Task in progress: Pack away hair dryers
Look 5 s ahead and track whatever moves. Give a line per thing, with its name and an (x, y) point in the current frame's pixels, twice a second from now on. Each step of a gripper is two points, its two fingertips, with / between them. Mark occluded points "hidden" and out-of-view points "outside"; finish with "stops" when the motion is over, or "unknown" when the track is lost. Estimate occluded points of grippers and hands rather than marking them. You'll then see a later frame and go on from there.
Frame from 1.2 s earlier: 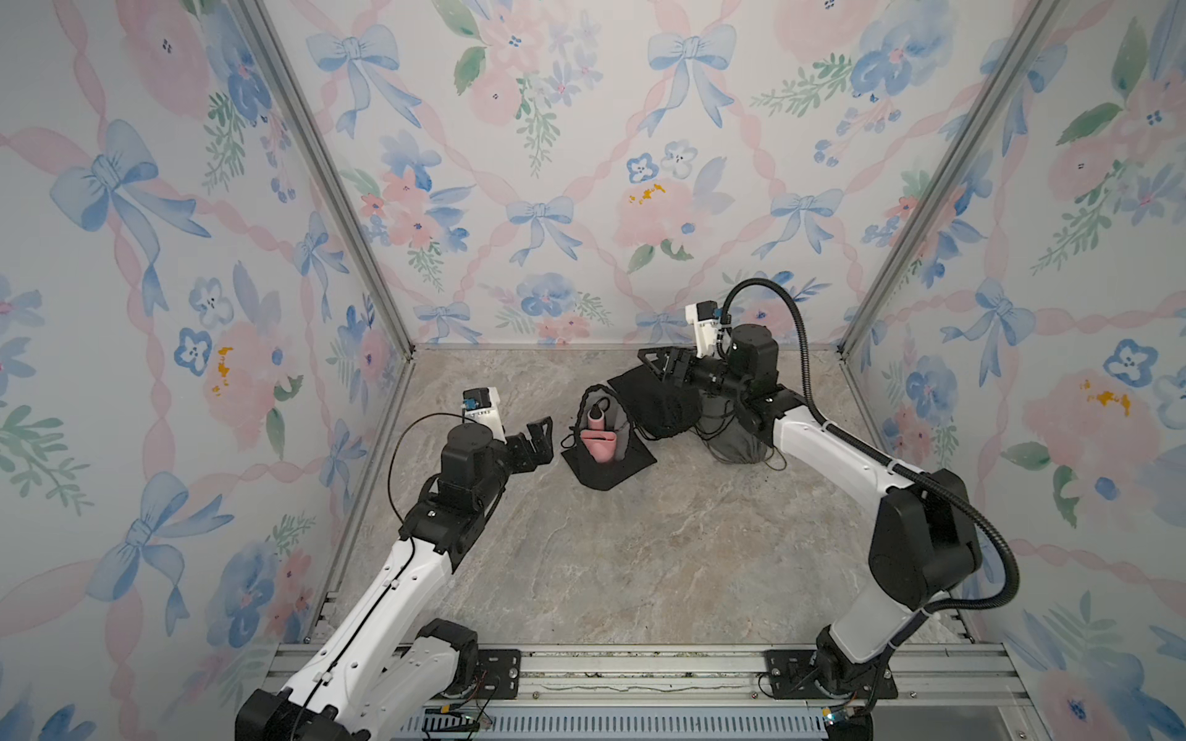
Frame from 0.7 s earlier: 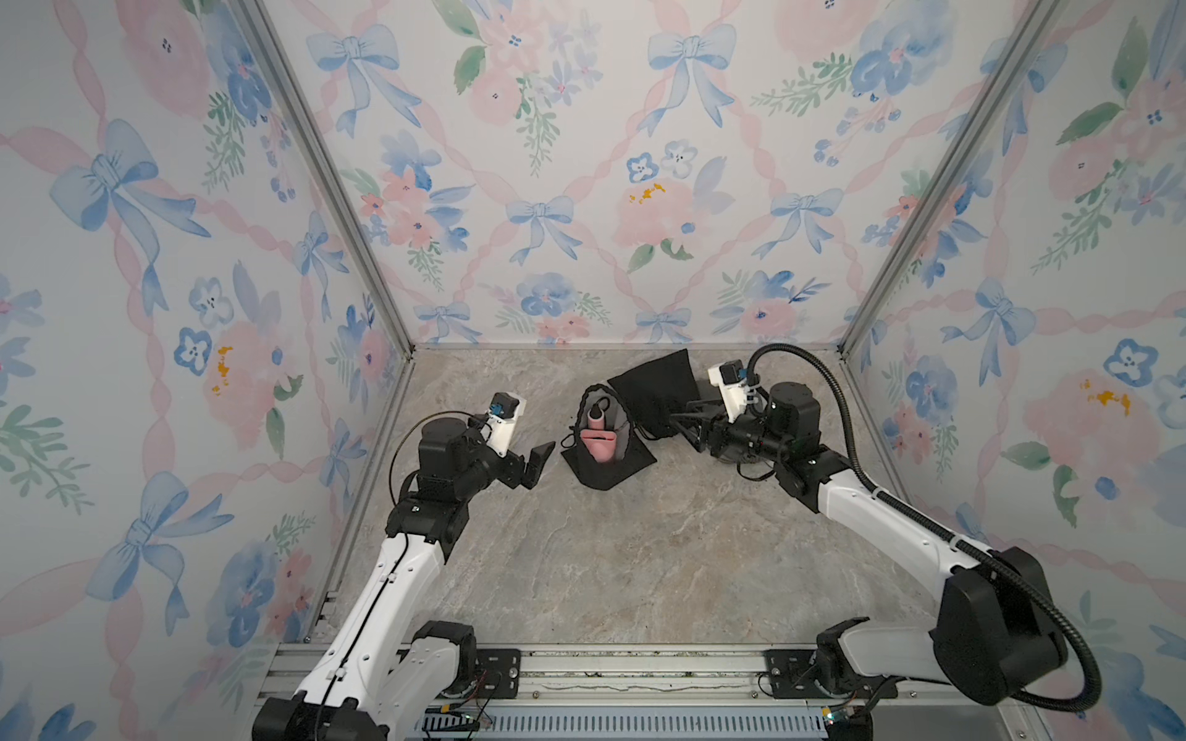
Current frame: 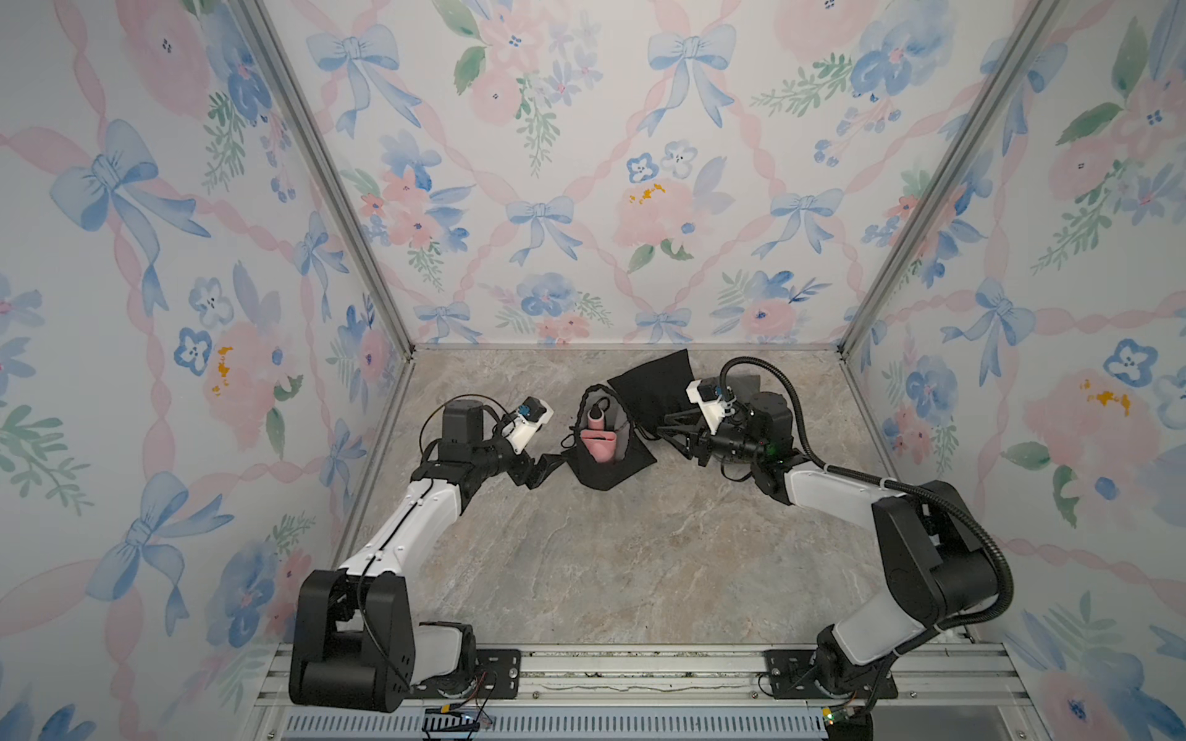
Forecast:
left gripper: (567, 458)/(550, 456) (571, 437)/(561, 432) (573, 429)/(563, 423) (573, 425)/(565, 419) (571, 423)/(566, 419) (564, 418)/(560, 414) (557, 412)/(553, 408) (538, 406)/(534, 403) (508, 400)/(502, 398) (492, 401)/(487, 399) (487, 403)/(481, 401)
right gripper: (658, 430)/(667, 413) (658, 420)/(667, 404) (654, 419)/(664, 404) (643, 425)/(652, 410) (634, 428)/(641, 416) (642, 421)/(647, 411) (650, 413)/(653, 406) (679, 404)/(681, 398) (722, 395)/(724, 390) (736, 395)/(738, 390) (739, 393)/(741, 389)

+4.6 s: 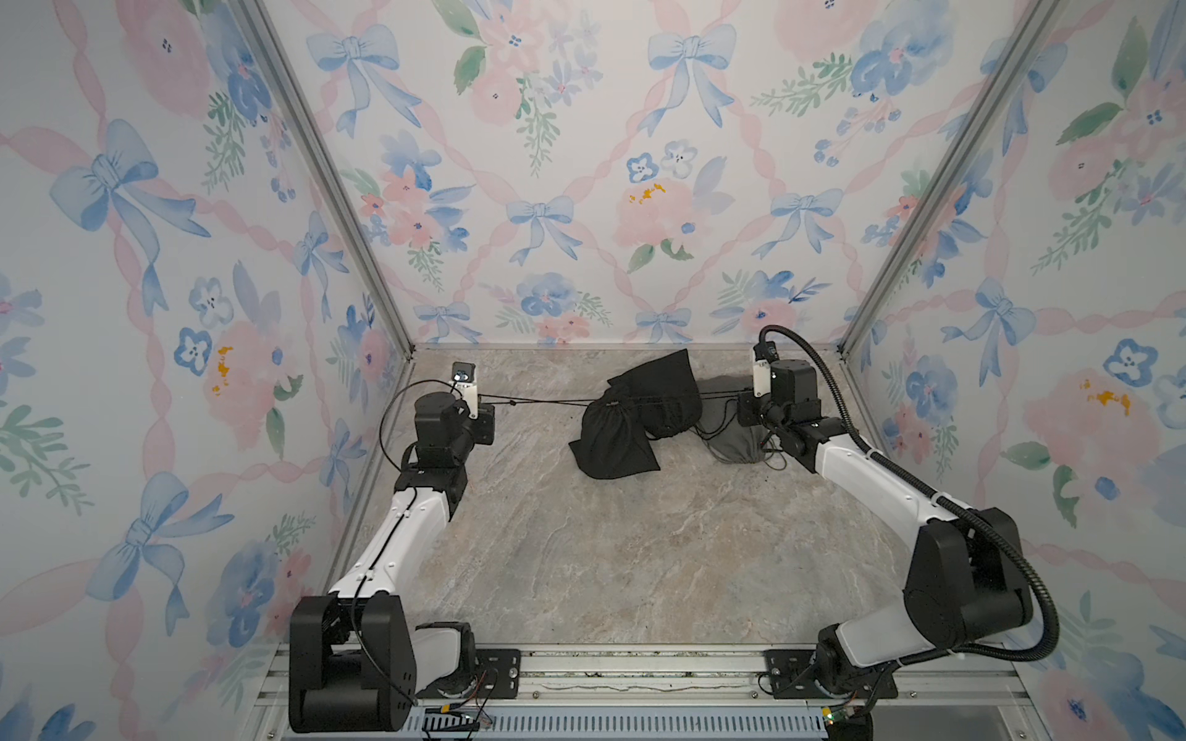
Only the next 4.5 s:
black drawstring bag: (613, 437) (613, 437) (613, 428) (613, 427) (598, 421) (570, 412) stops
left gripper: (489, 402)/(484, 400) (486, 404)/(480, 402) (484, 400)/(478, 399) (490, 393)/(475, 395) (515, 397)/(492, 400) (549, 412)/(521, 414) (532, 420)/(503, 421) (517, 434)/(484, 436) (511, 439)/(467, 444) (508, 443)/(458, 448)
right gripper: (739, 395)/(741, 389) (739, 393)/(741, 389) (743, 381)/(745, 375) (745, 381)/(757, 375) (732, 378)/(751, 372) (710, 376)/(734, 371) (738, 413)/(763, 411) (763, 450)/(790, 450) (760, 462)/(792, 461) (758, 469)/(793, 467)

